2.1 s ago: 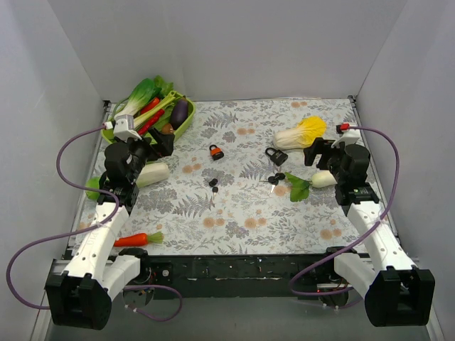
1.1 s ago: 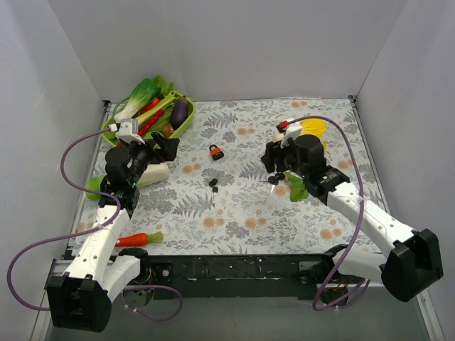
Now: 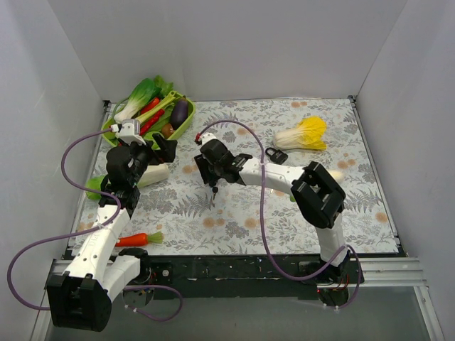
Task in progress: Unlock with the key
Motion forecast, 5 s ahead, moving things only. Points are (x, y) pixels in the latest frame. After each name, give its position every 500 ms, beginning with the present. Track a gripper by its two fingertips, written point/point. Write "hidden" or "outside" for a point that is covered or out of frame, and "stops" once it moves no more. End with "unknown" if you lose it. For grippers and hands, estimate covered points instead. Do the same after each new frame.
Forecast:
black-headed keys on a ring: (214, 186) (214, 186) (214, 186) (215, 186) (219, 184) (220, 184) (220, 184) (222, 183) (234, 178) (244, 176) (242, 186)
robot's left gripper: (152, 141)/(176, 140) (151, 141)/(175, 140) (150, 140)/(174, 139) (149, 140)/(174, 139) (155, 141)/(179, 141) (175, 149)/(196, 150) (175, 149)/(196, 150) (174, 147)/(195, 148) (177, 147)/(198, 150) (199, 156)/(212, 165) (226, 167)/(231, 178)
robot's right gripper: (203, 177)/(212, 172) (209, 181)/(217, 178) (212, 181)/(219, 179) (212, 180)/(216, 179) (229, 175)/(230, 175) (225, 179)/(233, 176) (218, 185)/(226, 182) (221, 183)/(222, 183) (239, 173)/(239, 173) (248, 172)/(248, 172) (241, 183)/(241, 183)

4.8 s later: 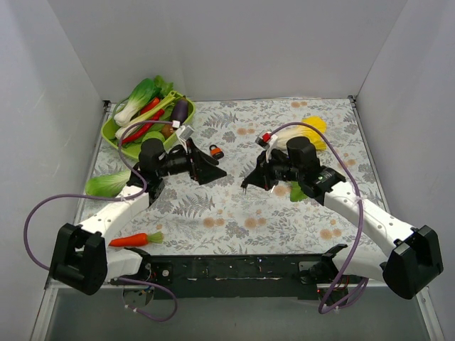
black-headed keys on a ring: (245, 185) (238, 189) (237, 187) (236, 185) (235, 185) (232, 191) (233, 199) (233, 206) (232, 203) (224, 189) (223, 173)
robot's left gripper: (218, 162)/(226, 172) (231, 175)/(234, 190) (232, 183)/(234, 197) (233, 189)/(234, 192) (233, 190)/(233, 191) (231, 198)/(231, 199) (230, 207)/(230, 208) (229, 209)/(229, 210) (229, 199)/(231, 208) (218, 176)/(225, 191) (215, 166)/(220, 172)
robot's right gripper: (244, 179)/(244, 179) (238, 183)/(238, 183) (235, 178)/(235, 178) (235, 176)/(235, 176) (237, 176)/(237, 176) (236, 187)/(240, 176) (232, 196)/(233, 184) (227, 202)/(227, 197) (227, 199)/(227, 199) (222, 186)/(222, 186) (220, 167)/(220, 167)

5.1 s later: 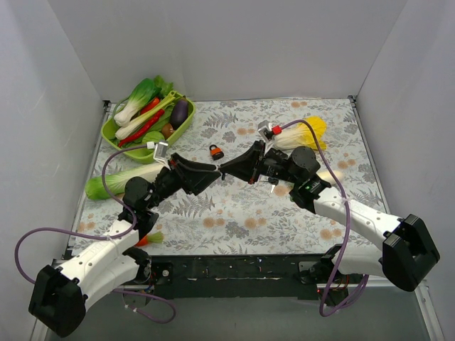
black-headed keys on a ring: (223, 171) (222, 171) (223, 171) (226, 177) (229, 192) (230, 198) (231, 200) (238, 188) (250, 171) (259, 176) (262, 179)
robot's left gripper: (215, 166)/(220, 171) (217, 167)/(219, 169) (217, 168)/(217, 168) (219, 175)/(220, 175) (222, 188)/(222, 189) (222, 193)/(222, 194) (222, 192)/(223, 193) (212, 171)/(225, 189) (204, 155)/(225, 152) (200, 152)/(223, 145) (204, 154)/(225, 147)
robot's right gripper: (221, 166)/(221, 166) (221, 164)/(221, 164) (221, 165)/(221, 165) (224, 179)/(225, 168) (230, 194)/(229, 182) (227, 196)/(227, 188) (226, 196)/(226, 195) (226, 188)/(226, 188) (249, 165)/(249, 165) (259, 173)/(259, 173) (261, 174)/(261, 174)

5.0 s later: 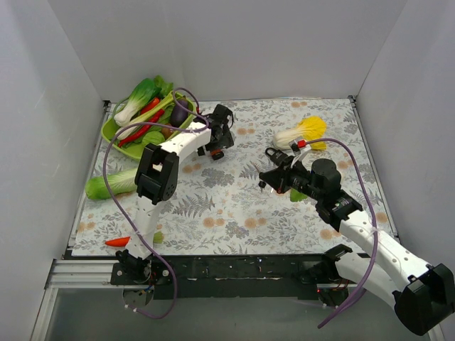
orange and black padlock: (216, 152) (216, 152) (216, 153) (215, 153) hidden hidden (228, 163) (227, 164) (225, 164) stops
black-headed keys on a ring: (262, 179) (262, 180) (262, 181) (262, 181) (262, 182) (256, 187) (244, 194) (241, 191) (237, 188) (234, 184) (232, 183)
robot's left gripper: (204, 154)/(225, 147) (207, 157)/(225, 151) (204, 158)/(220, 154) (206, 157)/(219, 155) (210, 158)/(221, 155) (223, 171)/(231, 164) (227, 172)/(233, 164) (224, 174)/(229, 166) stops
robot's right gripper: (261, 174)/(261, 174) (260, 175)/(260, 175) (260, 176)/(260, 176) (260, 177)/(260, 177) (261, 177)/(261, 177) (252, 185)/(252, 185) (242, 191)/(242, 191) (236, 183)/(236, 183) (233, 182)/(233, 182) stops

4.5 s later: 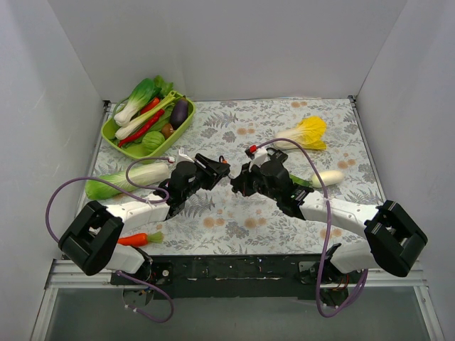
orange and black padlock: (224, 164) (222, 162) (221, 161) (219, 159) (217, 158) (214, 157) stops
black-headed keys on a ring: (234, 184) (232, 183) (231, 182) (229, 180) (228, 180) (226, 178) (224, 176) (224, 175) (224, 173) stops
robot's left gripper: (224, 172)/(228, 164) (224, 171)/(229, 163) (222, 170)/(227, 162) (221, 169)/(225, 161) (219, 168)/(223, 160) (217, 167)/(221, 159) (215, 165)/(219, 157) (215, 165)/(219, 157) (216, 164)/(220, 156) stops
robot's right gripper: (232, 181)/(232, 181) (232, 179)/(232, 179) (230, 177)/(230, 177) (228, 176)/(228, 176) (226, 175)/(226, 175) (224, 173)/(224, 173) (222, 171)/(222, 171) (222, 170)/(222, 170) (224, 170)/(224, 170) (222, 164)/(222, 164) (222, 164)/(222, 164)

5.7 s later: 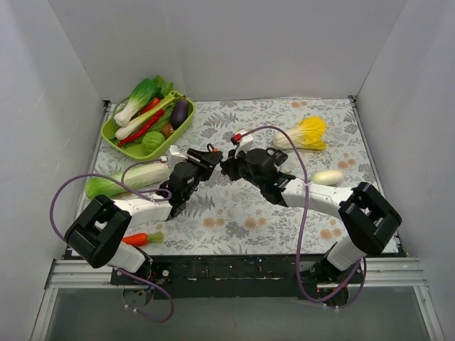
orange and black padlock: (213, 151) (213, 152) (215, 154) (220, 151) (225, 139) (228, 141) (228, 151) (226, 166) (228, 181) (227, 180) (225, 177)
black-headed keys on a ring: (224, 168) (224, 168) (227, 170) (231, 167) (236, 157) (238, 159) (234, 171) (224, 187) (222, 201) (221, 200) (220, 196)
robot's left gripper: (219, 161)/(222, 153) (219, 161)/(222, 153) (221, 165)/(225, 157) (226, 161)/(230, 154) (234, 151)/(236, 145) (234, 149)/(238, 142) (229, 164)/(235, 158) (224, 174)/(230, 177) (228, 186)/(229, 192) stops
robot's right gripper: (222, 162)/(222, 162) (222, 161)/(222, 161) (225, 165)/(225, 165) (229, 161)/(229, 161) (235, 151)/(235, 151) (237, 148)/(237, 148) (241, 157)/(251, 152) (241, 160)/(247, 147) (233, 173)/(234, 158) (227, 178)/(228, 167) (229, 176)/(230, 170)

